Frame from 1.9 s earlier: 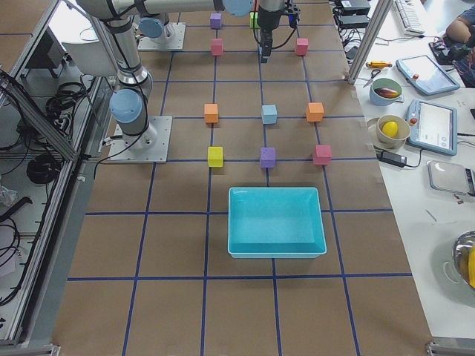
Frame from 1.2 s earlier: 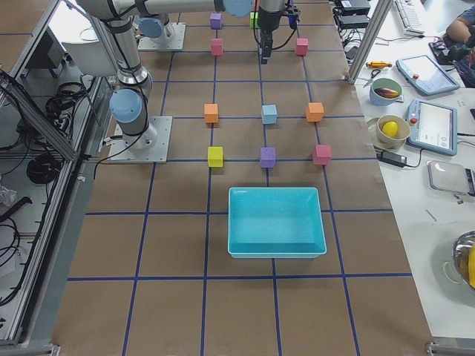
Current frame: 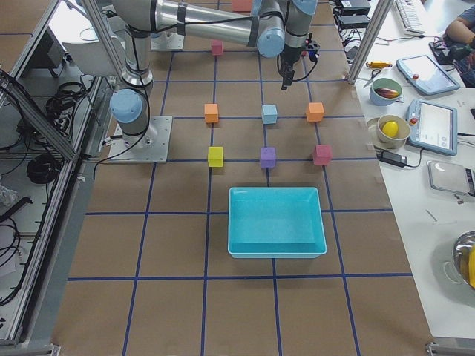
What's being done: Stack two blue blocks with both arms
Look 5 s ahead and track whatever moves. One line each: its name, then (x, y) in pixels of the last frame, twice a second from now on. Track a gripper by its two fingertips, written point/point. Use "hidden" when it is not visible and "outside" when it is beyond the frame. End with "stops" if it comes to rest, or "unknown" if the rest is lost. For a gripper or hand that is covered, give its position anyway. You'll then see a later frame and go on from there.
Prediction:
light blue block: (269, 114) (269, 114) (270, 114) (271, 113) (271, 112) (274, 104) (279, 90) (284, 76) (283, 75) stops
left gripper: (284, 90)/(285, 84) (277, 108)/(277, 101) (273, 115)/(274, 108) (272, 116)/(273, 109) (271, 116)/(272, 109) (273, 108)/(274, 102) (277, 94)/(279, 88) (281, 80)/(283, 74) stops
right gripper: outside (268, 40)/(268, 35) (268, 42)/(268, 37) (268, 45)/(268, 40) (267, 48)/(267, 43) (268, 48)/(268, 43) (269, 45)/(269, 40) (271, 42)/(271, 37) (275, 36)/(275, 31) (280, 30)/(280, 25) (285, 28)/(285, 23)

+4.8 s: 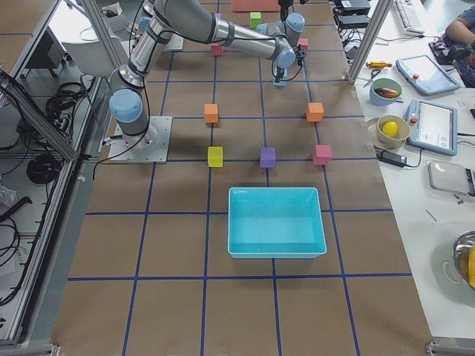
left gripper: (278, 82)/(279, 75) (281, 77)/(283, 71) (285, 73)/(286, 67) (280, 69)/(281, 63) (272, 66)/(274, 60) (266, 68)/(268, 62) (260, 70)/(262, 63) stops
right gripper: (284, 26)/(284, 21) (287, 32)/(287, 26) (291, 37)/(291, 32) (291, 50)/(290, 45) (289, 63)/(288, 57) (287, 67)/(286, 61) (285, 70)/(285, 64) (286, 69)/(286, 62) (286, 68)/(286, 62) outside outside

